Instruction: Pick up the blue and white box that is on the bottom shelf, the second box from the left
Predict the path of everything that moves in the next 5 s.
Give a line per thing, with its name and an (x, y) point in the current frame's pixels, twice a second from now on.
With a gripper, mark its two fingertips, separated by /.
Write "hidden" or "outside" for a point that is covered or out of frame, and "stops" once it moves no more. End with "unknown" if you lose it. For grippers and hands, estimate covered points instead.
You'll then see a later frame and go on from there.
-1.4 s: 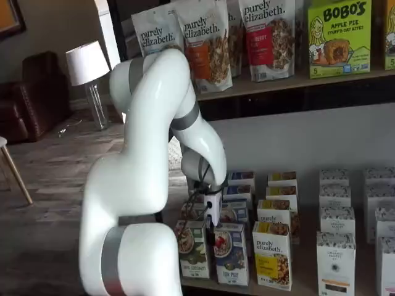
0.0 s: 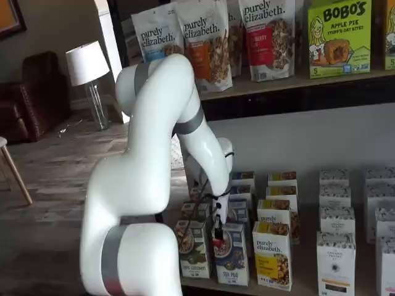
blue and white Flax Plus box: (231, 254) (231, 254) (231, 254) (231, 254) (231, 254) (232, 254) (232, 255) (231, 256) (227, 259) (224, 261) (219, 257)
gripper: (218, 237)/(223, 216) (221, 236)/(225, 215) (222, 236)/(226, 216) (221, 240)/(225, 220) (222, 243)/(225, 225) (222, 243)/(225, 228) (223, 243)/(225, 229) (224, 242)/(226, 231) (223, 243)/(225, 232) (218, 248)/(220, 237) (209, 245)/(212, 232)

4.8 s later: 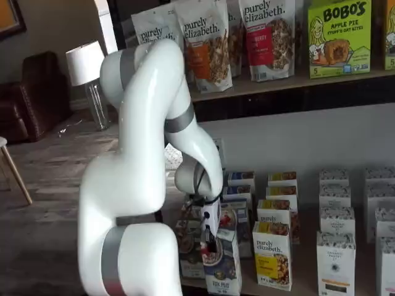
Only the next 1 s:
blue and white Flax Plus box: (222, 263) (215, 249) (209, 239)
gripper: (213, 248)/(216, 235) (205, 239)/(208, 226) (197, 219)/(200, 207)

